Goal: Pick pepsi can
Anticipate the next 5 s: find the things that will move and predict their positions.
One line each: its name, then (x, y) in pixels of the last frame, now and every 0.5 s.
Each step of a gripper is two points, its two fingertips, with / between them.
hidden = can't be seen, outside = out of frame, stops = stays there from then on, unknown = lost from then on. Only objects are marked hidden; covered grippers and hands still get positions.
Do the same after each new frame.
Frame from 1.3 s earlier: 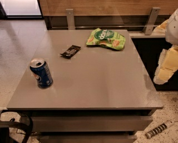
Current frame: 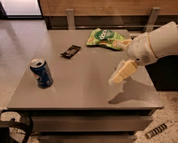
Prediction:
robot gripper with yellow fingers: (110, 83)/(115, 43) (100, 82)/(107, 43) (89, 80)/(99, 43) (78, 79)/(89, 43) (64, 80)/(76, 43) (52, 82)/(64, 46) (42, 83)/(54, 51) (32, 84)/(43, 56) (29, 79)/(36, 61) (28, 78)/(35, 62) (28, 78)/(34, 62)

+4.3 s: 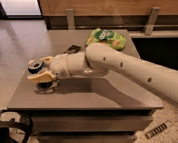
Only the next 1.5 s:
blue Pepsi can: (40, 74) (40, 74) (38, 73) (37, 63)
robot gripper with yellow fingers: (28, 78)/(35, 61) (28, 78)/(34, 62) (26, 78)/(33, 61) (24, 68)/(31, 49)

